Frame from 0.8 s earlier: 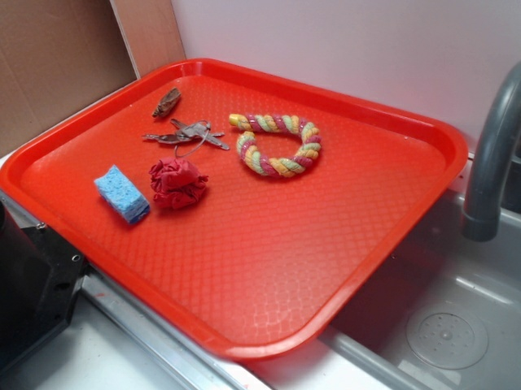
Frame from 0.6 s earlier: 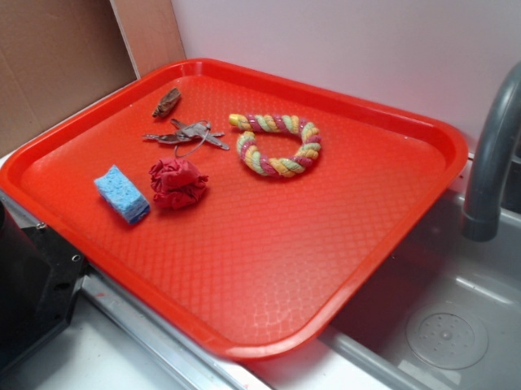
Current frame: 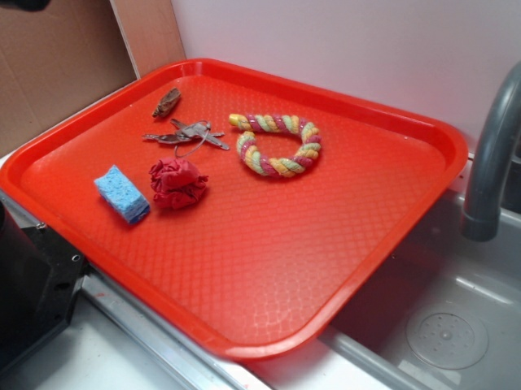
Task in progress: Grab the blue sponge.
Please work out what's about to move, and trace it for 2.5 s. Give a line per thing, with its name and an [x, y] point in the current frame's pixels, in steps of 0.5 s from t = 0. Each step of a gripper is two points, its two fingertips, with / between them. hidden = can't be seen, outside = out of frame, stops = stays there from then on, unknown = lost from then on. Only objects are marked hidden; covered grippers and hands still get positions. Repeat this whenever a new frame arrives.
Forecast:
blue sponge: [122, 195] [122, 195] [122, 195] [122, 195] [116, 199] [108, 193]
robot's right gripper: outside [7, 52]/[82, 37] [60, 121]/[129, 96] [78, 178]/[141, 156] [88, 204]/[140, 182] [88, 200]/[126, 182]

